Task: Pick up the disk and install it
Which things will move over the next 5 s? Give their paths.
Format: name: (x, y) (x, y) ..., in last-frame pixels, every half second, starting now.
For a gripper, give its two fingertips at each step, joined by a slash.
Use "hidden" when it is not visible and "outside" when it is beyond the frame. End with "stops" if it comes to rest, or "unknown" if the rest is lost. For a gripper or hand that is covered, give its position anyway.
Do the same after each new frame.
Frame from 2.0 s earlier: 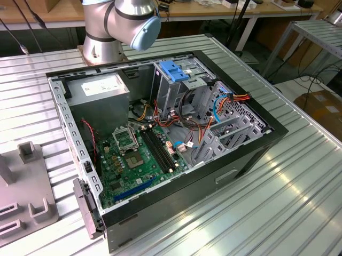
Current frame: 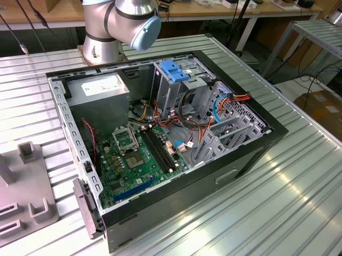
hard disk in blue caddy: hidden hidden hidden hidden hidden hidden hidden hidden (3, 79) (4, 75) (6, 71)

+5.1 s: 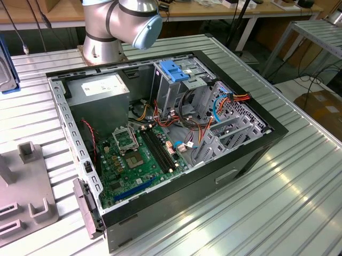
hard disk in blue caddy: (6, 69) (7, 65) (9, 61) (10, 57) (10, 55) (12, 50) (14, 49) (15, 47) (17, 46) (19, 45) (20, 45)

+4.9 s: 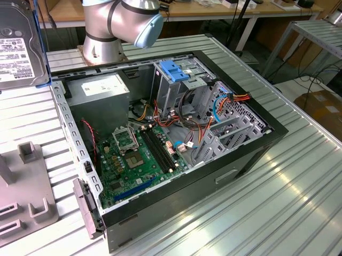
hard disk in blue caddy: (20, 45) (22, 44) (23, 44) (24, 44) (24, 44) (25, 43) (26, 42) (29, 42) (31, 42) (33, 41) (35, 41)
gripper: outside outside outside outside outside outside outside outside outside outside (5, 23)/(8, 33)

